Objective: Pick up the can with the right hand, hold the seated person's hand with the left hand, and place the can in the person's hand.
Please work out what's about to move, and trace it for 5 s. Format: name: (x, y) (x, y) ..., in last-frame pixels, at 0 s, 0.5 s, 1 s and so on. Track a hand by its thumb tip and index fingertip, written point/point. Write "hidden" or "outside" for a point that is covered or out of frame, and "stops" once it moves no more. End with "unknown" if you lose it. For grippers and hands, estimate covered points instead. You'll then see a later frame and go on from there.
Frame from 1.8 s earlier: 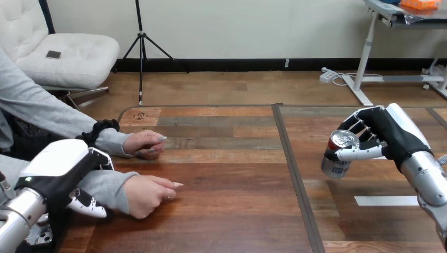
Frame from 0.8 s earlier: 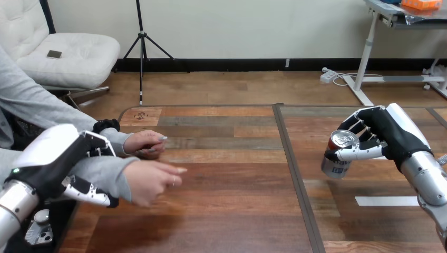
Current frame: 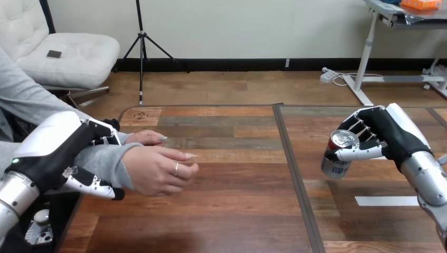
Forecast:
red and silver drink can: (339, 154) (337, 155) (334, 152) (328, 149) (317, 146) (305, 143) (295, 141) (286, 144) (273, 147) (256, 146) (240, 145)
left robot hand: (124, 195)/(122, 149) (126, 191)/(124, 145) (130, 189)/(127, 144) (136, 188)/(131, 143) (144, 184)/(138, 140) (155, 177)/(148, 135) (164, 173)/(157, 132) (169, 174)/(162, 133) (174, 177)/(167, 136) stops
right robot hand: (328, 156)/(338, 132) (325, 157)/(336, 133) (322, 155)/(332, 130) (316, 152)/(325, 127) (305, 150)/(314, 124) (294, 148)/(302, 121) (285, 147)/(292, 120) (276, 149)/(282, 122) (264, 154)/(268, 125) (248, 153)/(250, 124) (232, 153)/(232, 124)
human hand (with ring) on the right: (193, 156)/(197, 168) (198, 152)/(208, 166) (201, 151)/(213, 164) (205, 151)/(217, 165) (211, 147)/(225, 163) (220, 134)/(238, 158) (226, 127)/(251, 160) (228, 126)/(257, 164) (231, 130)/(263, 170) (231, 131)/(264, 173) (231, 133)/(265, 176)

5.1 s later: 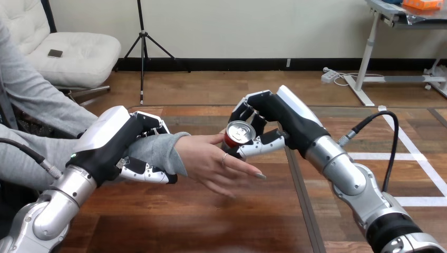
red and silver drink can: (237, 145) (233, 143) (232, 141) (230, 138) (230, 136) (231, 135) (232, 135) (233, 139) (234, 144) (235, 140) (236, 133)
left robot hand: (177, 179)/(170, 138) (176, 178)/(169, 138) (175, 178)/(168, 137) (174, 178)/(167, 136) (174, 177)/(166, 136) (174, 176)/(166, 135) (174, 175)/(166, 135) (174, 177)/(167, 135) (174, 180)/(171, 136) (180, 178)/(175, 133) (188, 166)/(177, 120)
right robot hand: (229, 153)/(228, 124) (226, 152)/(225, 122) (225, 150)/(224, 120) (224, 147)/(223, 117) (224, 146)/(223, 115) (223, 143)/(222, 113) (216, 134)/(217, 110) (212, 119)/(210, 103) (219, 106)/(205, 94) (230, 97)/(207, 84) (248, 98)/(216, 80)
human hand (with ring) on the right: (231, 133)/(265, 177) (229, 131)/(262, 180) (228, 130)/(260, 180) (226, 127)/(258, 179) (225, 125)/(257, 178) (225, 125)/(256, 177) (224, 127)/(256, 176) (224, 131)/(254, 180) (224, 137)/(253, 180) (225, 135)/(257, 169) (226, 128)/(260, 158)

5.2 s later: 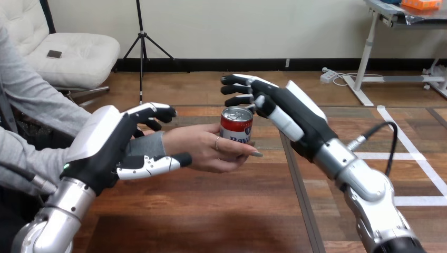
red and silver drink can: (235, 131) (234, 142) (231, 153) (219, 161) (200, 164) (179, 167) (166, 169) (162, 170) stops
left robot hand: (191, 159)/(176, 113) (180, 150)/(171, 112) (169, 144)/(167, 115) (156, 149)/(165, 125) (144, 155)/(160, 129) (147, 160)/(157, 128) (148, 160)/(151, 122) (146, 158)/(145, 114) (146, 157)/(146, 111) stops
right robot hand: (256, 100)/(221, 80) (289, 103)/(243, 77) (320, 109)/(266, 78) (346, 126)/(285, 93) (360, 145)/(296, 112) (359, 154)/(296, 120) (360, 158)/(296, 124) (359, 157)/(296, 124) (355, 157)/(294, 124) (352, 157)/(291, 126) (349, 157)/(288, 127)
human hand (with ring) on the right: (226, 126)/(261, 154) (224, 137)/(260, 168) (222, 147)/(257, 180) (210, 154)/(243, 178) (190, 156)/(218, 170) (169, 158)/(197, 171) (156, 161)/(183, 172) (153, 161)/(179, 171) stops

